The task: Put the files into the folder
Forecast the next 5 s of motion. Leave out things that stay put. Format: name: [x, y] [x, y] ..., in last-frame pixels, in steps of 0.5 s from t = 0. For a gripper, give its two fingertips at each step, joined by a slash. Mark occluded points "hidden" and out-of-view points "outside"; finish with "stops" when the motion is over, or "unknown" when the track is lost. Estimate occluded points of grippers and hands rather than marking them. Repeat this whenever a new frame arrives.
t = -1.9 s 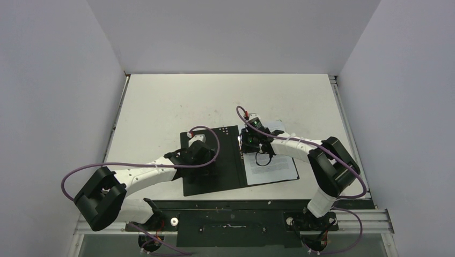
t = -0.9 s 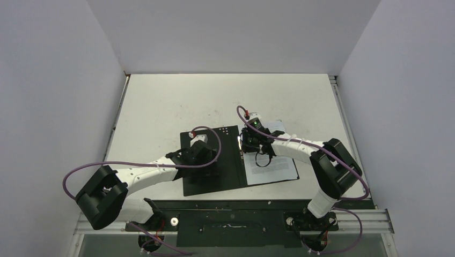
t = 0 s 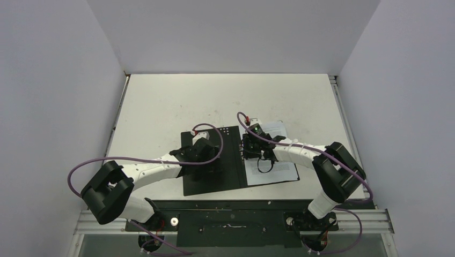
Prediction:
robot's right gripper: [244, 154]/[247, 153] [246, 151]/[250, 150] [240, 145]/[245, 144] [237, 148]/[240, 147] [238, 151]/[241, 150] [239, 154]/[241, 153] [243, 159]/[244, 158] [244, 163]/[245, 162] stops

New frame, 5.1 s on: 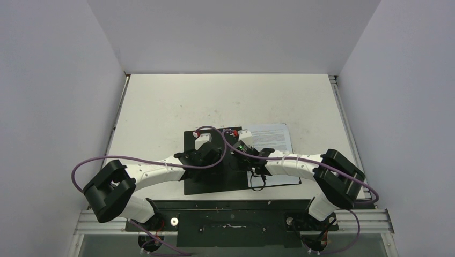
folder with grey cover and black interior: [240, 158] [240, 158] [240, 158] [240, 158] [240, 158] [240, 158] [240, 158] [241, 159] [245, 155] [252, 144] [259, 136]
printed white paper sheets: [271, 156] [271, 156] [271, 156] [271, 156] [271, 156] [271, 156] [271, 156] [271, 156] [275, 152] [284, 140] [294, 132]
robot's left gripper: [202, 170]/[222, 168] [203, 170]/[223, 169] [200, 165]/[221, 165] [191, 152]/[212, 156] [184, 151]/[206, 157] [183, 151]/[204, 157] [182, 151]/[204, 157] [182, 151]/[203, 157] [180, 151]/[202, 154] [175, 150]/[196, 148] [187, 147]/[203, 142]
robot's right gripper: [241, 164]/[243, 163] [236, 156]/[243, 155] [238, 148]/[250, 146] [238, 151]/[249, 149] [239, 154]/[247, 153] [240, 153]/[245, 152] [242, 153]/[244, 152] [243, 152]/[245, 152] [246, 150]/[247, 150] [258, 135]/[260, 135] [265, 129]/[267, 129]

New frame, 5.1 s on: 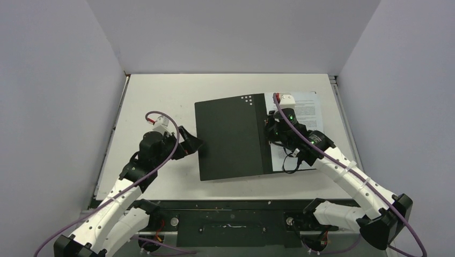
folder with grey cover and black interior: [259, 135] [254, 139] [251, 142] [246, 151] [236, 157] [224, 156] [216, 157] [218, 159] [227, 161] [232, 162] [235, 162]
printed white paper sheets: [295, 131] [292, 133] [289, 136] [281, 149] [266, 159] [249, 159] [238, 161] [239, 165] [239, 165] hidden hidden
robot's left gripper: [188, 146]/[203, 141] [198, 146]/[205, 142] [204, 147]/[204, 147] [202, 150]/[202, 150] [196, 156]/[197, 155] [184, 152]/[184, 151] [177, 151]/[178, 151] [180, 150]/[181, 150] [188, 139]/[199, 138] [217, 138]/[224, 139] [236, 144]/[245, 145]
robot's right gripper: [266, 128]/[268, 128] [263, 131]/[264, 131] [262, 133]/[264, 132] [256, 145]/[257, 145] [248, 148]/[262, 146] [256, 143]/[278, 142] [252, 156]/[270, 156] [248, 159]/[264, 161] [249, 161]/[265, 163] [251, 163]/[267, 165] [262, 162]/[280, 165]

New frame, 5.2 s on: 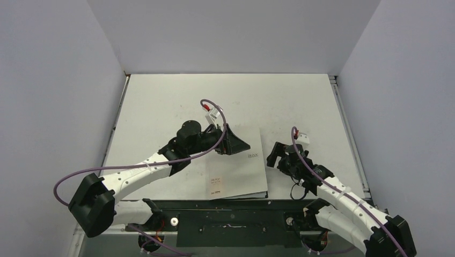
folder with grey cover and black interior: [236, 163] [238, 166] [238, 166] [238, 166] [238, 165] [237, 163] [234, 158] [235, 154] stops
robot's left gripper: [241, 144]/[249, 145] [226, 140]/[239, 141] [201, 166]/[215, 165] [198, 175]/[205, 173] [203, 174]/[207, 173] [203, 168]/[207, 167] [201, 160]/[205, 159] [205, 154]/[208, 153] [204, 152]/[208, 151] [203, 145]/[210, 144] [193, 136]/[207, 133]
robot's right gripper: [268, 159]/[286, 163] [272, 151]/[291, 156] [261, 159]/[278, 162] [253, 168]/[270, 171] [248, 165]/[265, 168] [247, 159]/[263, 163] [244, 156]/[260, 159] [246, 152]/[263, 156] [246, 149]/[262, 153] [252, 151]/[270, 154] [263, 136]/[283, 137]

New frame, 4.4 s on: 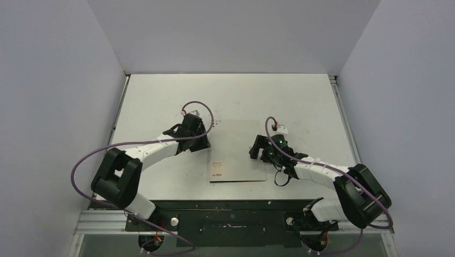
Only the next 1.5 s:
robot's left gripper: [203, 147]/[209, 145] [195, 137]/[208, 134] [178, 131]/[198, 132] [179, 137]/[198, 143]
robot's right gripper: [251, 151]/[268, 154] [262, 136]/[282, 137] [272, 130]/[292, 129] [289, 132]/[310, 132]

